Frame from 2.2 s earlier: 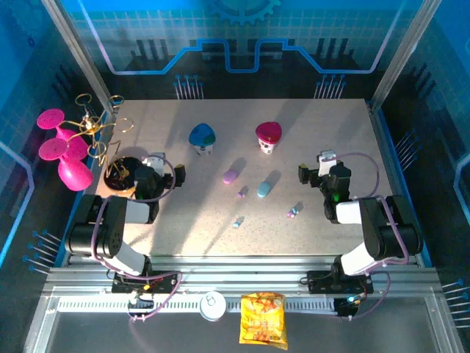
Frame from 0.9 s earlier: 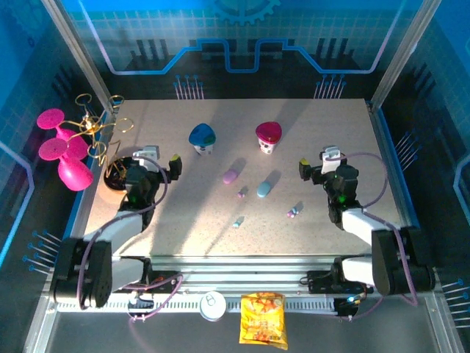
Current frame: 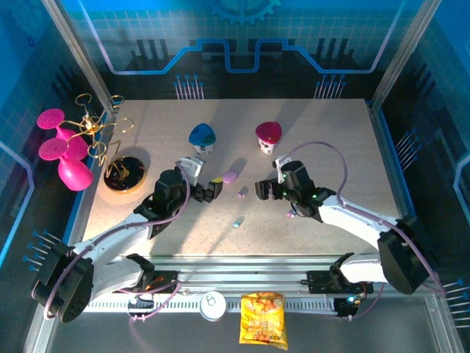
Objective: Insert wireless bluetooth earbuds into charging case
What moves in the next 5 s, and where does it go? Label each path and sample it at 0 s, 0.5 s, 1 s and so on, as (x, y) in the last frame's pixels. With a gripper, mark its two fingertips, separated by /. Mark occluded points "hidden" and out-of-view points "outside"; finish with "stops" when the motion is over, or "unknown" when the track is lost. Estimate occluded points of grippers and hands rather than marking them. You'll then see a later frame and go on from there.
light blue earbud charging case: hidden (264, 189) (264, 189) (264, 189) (264, 189) (264, 193) (264, 196) hidden (256, 202) (254, 201) (251, 201)
robot's left gripper: (196, 164)/(219, 177) (196, 167)/(219, 179) (198, 168)/(221, 180) (202, 172)/(224, 185) (211, 176)/(232, 191) (213, 176)/(233, 191) (217, 177)/(237, 193) (216, 174)/(236, 191) (216, 174)/(236, 191) (216, 175)/(235, 192) (216, 177)/(233, 196)
robot's right gripper: (263, 182)/(288, 178) (256, 175)/(274, 176) (254, 181)/(272, 181) (256, 189)/(274, 190) (251, 177)/(268, 177) (255, 190)/(269, 190) (259, 194)/(276, 189) (253, 208)/(269, 199) (258, 207)/(267, 201) (257, 202)/(264, 197) (253, 208)/(258, 203)

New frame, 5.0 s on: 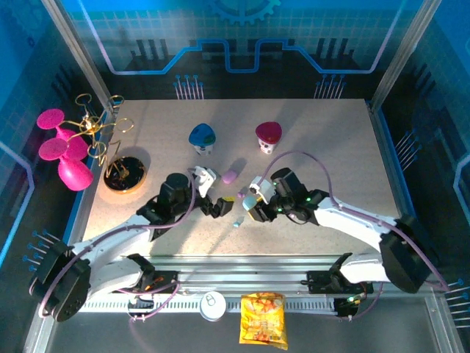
light blue earbud charging case: (250, 201) (248, 196) (242, 196) (239, 198) (239, 201) (239, 201) (240, 198) (241, 194) (242, 193) (242, 190) (243, 178)
robot's left gripper: (216, 176)/(233, 196) (233, 185)/(236, 207) (237, 195)/(235, 212) (239, 196)/(237, 212) (239, 196)/(238, 208) (239, 196)/(238, 210) (239, 198)/(238, 207) (239, 190)/(239, 199) (239, 191)/(239, 200) (240, 191)/(240, 201) (240, 178)/(242, 187)
robot's right gripper: (254, 207)/(259, 202) (250, 198)/(252, 191) (244, 201)/(246, 194) (242, 201)/(244, 194) (243, 206)/(244, 199) (243, 205)/(244, 198) (242, 205)/(245, 195) (243, 196)/(249, 180) (248, 190)/(256, 173) (249, 188)/(261, 166) (284, 150)/(302, 143)

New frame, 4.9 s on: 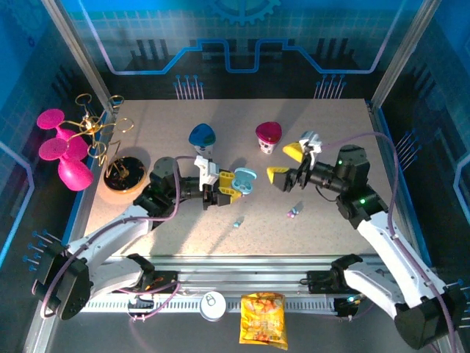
light blue earbud charging case: (243, 181) (242, 168) (234, 176) (236, 174) (237, 174) (237, 174) (238, 173) (239, 173) (242, 171) stops
robot's left gripper: (240, 180)/(241, 189) (239, 169)/(241, 178) (231, 175)/(233, 184) (233, 173)/(235, 182) (234, 173)/(236, 182) (235, 173)/(237, 182) (235, 173)/(237, 182) (236, 173)/(239, 181) (239, 171)/(241, 179) stops
robot's right gripper: (272, 160)/(289, 147) (296, 160)/(316, 165) (275, 200)/(293, 201) (290, 201)/(304, 205) (296, 203)/(303, 203) (296, 207)/(301, 207) (295, 204)/(297, 204) (280, 189)/(281, 189) (262, 170)/(263, 170) (249, 167)/(250, 166) (248, 165)/(249, 165)

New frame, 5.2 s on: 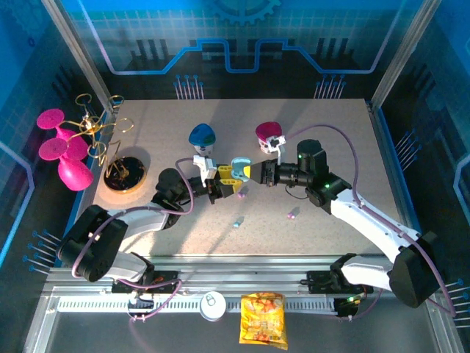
light blue earbud charging case: (241, 169) (242, 170) (237, 165) (234, 161) (229, 159) (228, 158) (226, 158) (226, 158) (227, 157) (227, 156) (230, 155)
light blue earbud: hidden hidden (242, 169) (239, 165) (234, 163) (233, 163) (231, 163) (231, 163) (232, 161) (233, 160) (235, 159)
robot's left gripper: (239, 170)/(241, 178) (239, 170)/(242, 178) (234, 165)/(237, 173) (231, 162)/(234, 170) (226, 159)/(229, 168) (222, 158)/(225, 168) (223, 159)/(226, 168) (223, 159)/(226, 168) (223, 159)/(226, 168) (224, 157)/(228, 166) (227, 154)/(231, 162)
robot's right gripper: (247, 166)/(249, 166) (247, 167)/(254, 166) (257, 172)/(266, 168) (255, 198)/(265, 198) (233, 210)/(242, 206) (230, 222)/(236, 215) (237, 223)/(241, 218) (237, 221)/(239, 218) (240, 219)/(241, 217) (257, 195)/(259, 194) (261, 182)/(263, 182)

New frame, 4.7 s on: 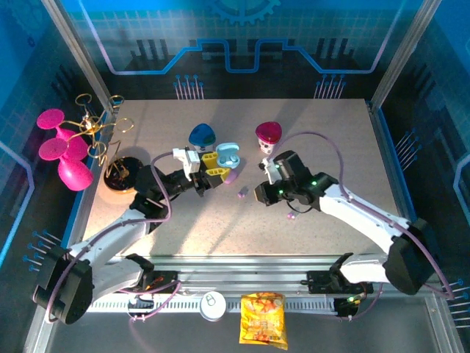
robot's right gripper: (261, 190)/(263, 190) (257, 178)/(259, 178) (234, 154)/(235, 154) (228, 151)/(229, 150) (230, 154)/(231, 153) (228, 155)/(234, 153) (228, 155)/(235, 152) (229, 154)/(235, 152) (231, 155)/(236, 153) (231, 155)/(239, 151) (232, 153)/(240, 149)

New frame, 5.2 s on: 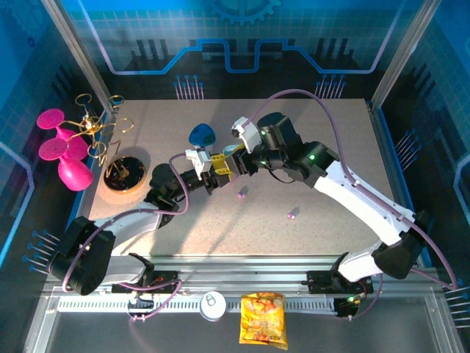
robot's right gripper: (230, 156)/(237, 151) (230, 157)/(236, 153) (234, 157)/(238, 155) (233, 156)/(236, 154) (233, 157)/(239, 154) (233, 161)/(239, 157) (235, 159)/(240, 156) (238, 158)/(242, 157) (237, 162)/(241, 162) (235, 163)/(241, 163) (235, 162)/(246, 160)

